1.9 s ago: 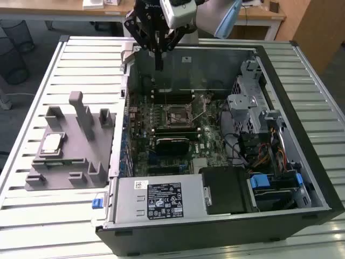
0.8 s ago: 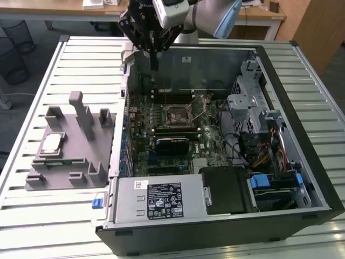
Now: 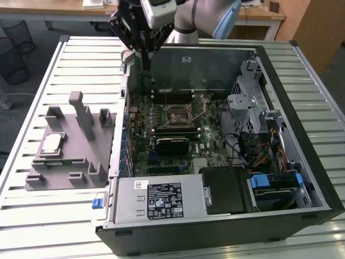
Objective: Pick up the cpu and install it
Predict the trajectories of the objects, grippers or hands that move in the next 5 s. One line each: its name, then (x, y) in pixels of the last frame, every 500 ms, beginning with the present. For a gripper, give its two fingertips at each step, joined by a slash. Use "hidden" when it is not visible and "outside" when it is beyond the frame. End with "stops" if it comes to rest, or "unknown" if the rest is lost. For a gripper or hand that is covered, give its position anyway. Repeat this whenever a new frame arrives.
black two-finger robot gripper: (146, 70)/(148, 70) (142, 70)/(145, 70) (140, 71)/(142, 71) (137, 71)/(140, 71) (135, 71)/(137, 71) (132, 71)/(135, 71) (129, 72)/(131, 72) (125, 72)/(128, 72) (122, 72)/(125, 72) (119, 73)/(122, 73) (116, 73)/(119, 73)

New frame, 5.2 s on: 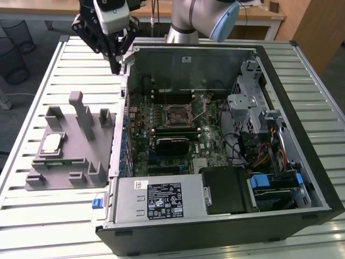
black two-finger robot gripper: (115, 73)/(118, 73) (113, 74)/(115, 74) (110, 74)/(113, 74) (108, 75)/(111, 75) (106, 75)/(109, 75) (104, 75)/(106, 75) (102, 76)/(104, 76) (99, 76)/(102, 76) (97, 76)/(100, 76) (94, 77)/(97, 77) (92, 77)/(95, 77)

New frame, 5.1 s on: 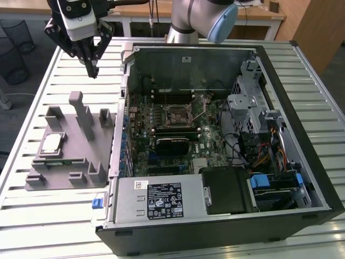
black two-finger robot gripper: (92, 77)/(94, 77) (89, 78)/(92, 78) (86, 78)/(89, 78) (84, 78)/(87, 78) (82, 79)/(84, 79) (79, 79)/(82, 79) (76, 80)/(79, 80) (73, 80)/(76, 80) (68, 81)/(71, 81) (62, 82)/(65, 82) (58, 83)/(61, 83)

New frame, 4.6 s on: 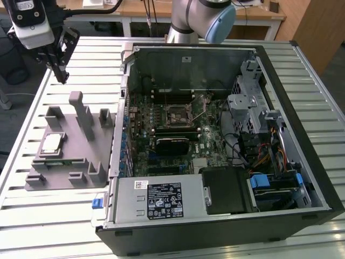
black two-finger robot gripper: (61, 83)/(64, 83) (57, 83)/(60, 83) (54, 84)/(57, 84) (52, 86)/(54, 86) (46, 88)/(48, 88) (39, 89)/(42, 89) (33, 90)/(36, 90) (27, 91)/(30, 91) (22, 92)/(24, 92) (18, 92)/(21, 92) (17, 93)/(19, 93)

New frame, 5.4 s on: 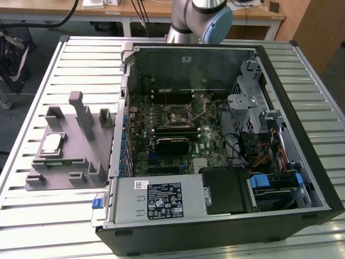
black two-finger robot gripper: (16, 93)/(18, 93) (15, 94)/(19, 94) (14, 96)/(20, 97) (9, 99)/(26, 100) (6, 100)/(31, 102) (6, 103)/(35, 104) (6, 106)/(38, 105) (7, 108)/(39, 107) (9, 110)/(40, 108) (11, 112)/(41, 110) (13, 114)/(43, 113)

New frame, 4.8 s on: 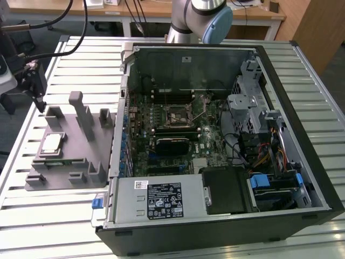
black two-finger robot gripper: (12, 113)/(42, 112) (15, 115)/(44, 115) (17, 118)/(45, 118) (18, 120)/(47, 121) (20, 123)/(49, 124) (22, 125)/(49, 125) (23, 127)/(50, 127) (25, 128)/(51, 128) (26, 130)/(52, 129) (27, 132)/(54, 132) (29, 134)/(54, 134)

